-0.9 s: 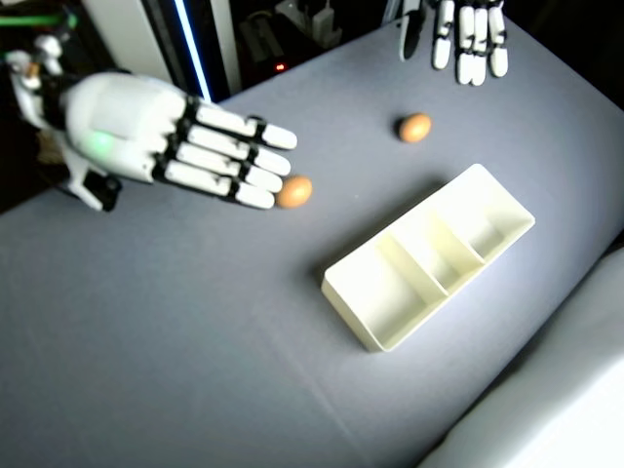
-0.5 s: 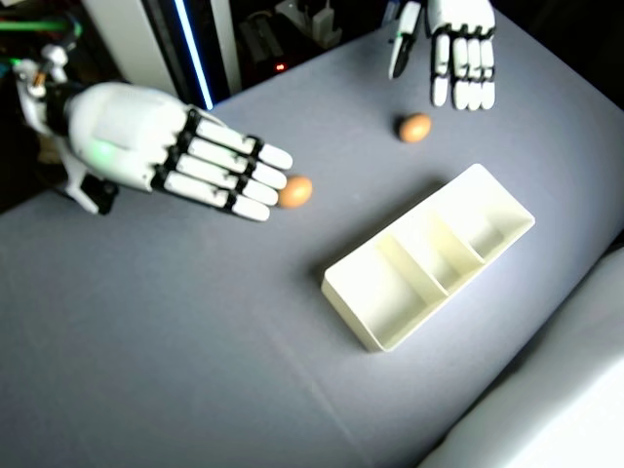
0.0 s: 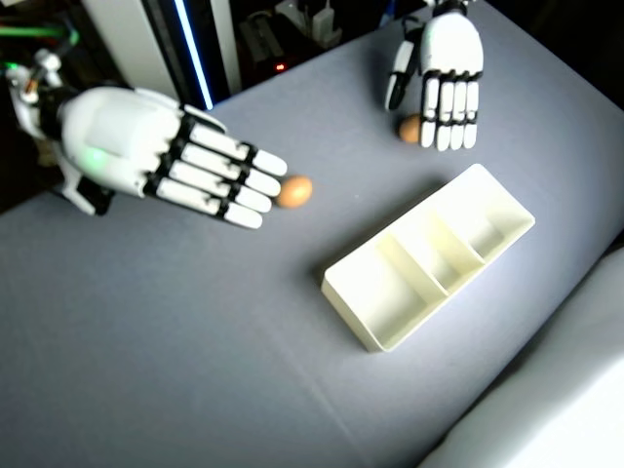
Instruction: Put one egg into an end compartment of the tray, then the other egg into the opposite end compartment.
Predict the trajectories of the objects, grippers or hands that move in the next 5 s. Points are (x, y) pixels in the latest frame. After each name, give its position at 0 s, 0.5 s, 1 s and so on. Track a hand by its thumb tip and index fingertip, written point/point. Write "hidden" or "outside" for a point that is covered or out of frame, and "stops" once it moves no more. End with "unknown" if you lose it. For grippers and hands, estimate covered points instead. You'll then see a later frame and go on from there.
brown egg: (414, 128) (426, 118) (438, 109) (484, 142) (493, 203) (495, 229) (490, 233) stops
left robot hand: (224, 130)/(284, 169) (226, 127)/(283, 167) (227, 125)/(283, 165) (226, 125)/(280, 167) (230, 131)/(286, 163) (246, 147)/(296, 171) (270, 169)/(309, 187) (295, 182)/(326, 193) (326, 160)/(362, 170) (348, 152)/(406, 174) (369, 143)/(450, 179)
right robot hand: (389, 108)/(426, 145) (406, 108)/(436, 133) (423, 108)/(446, 122) (467, 146)/(496, 161) (438, 158)/(494, 198) (427, 141)/(487, 184) (428, 106)/(479, 137) (429, 77)/(472, 99) (432, 76)/(474, 98) (435, 75)/(475, 96) (438, 75)/(476, 94)

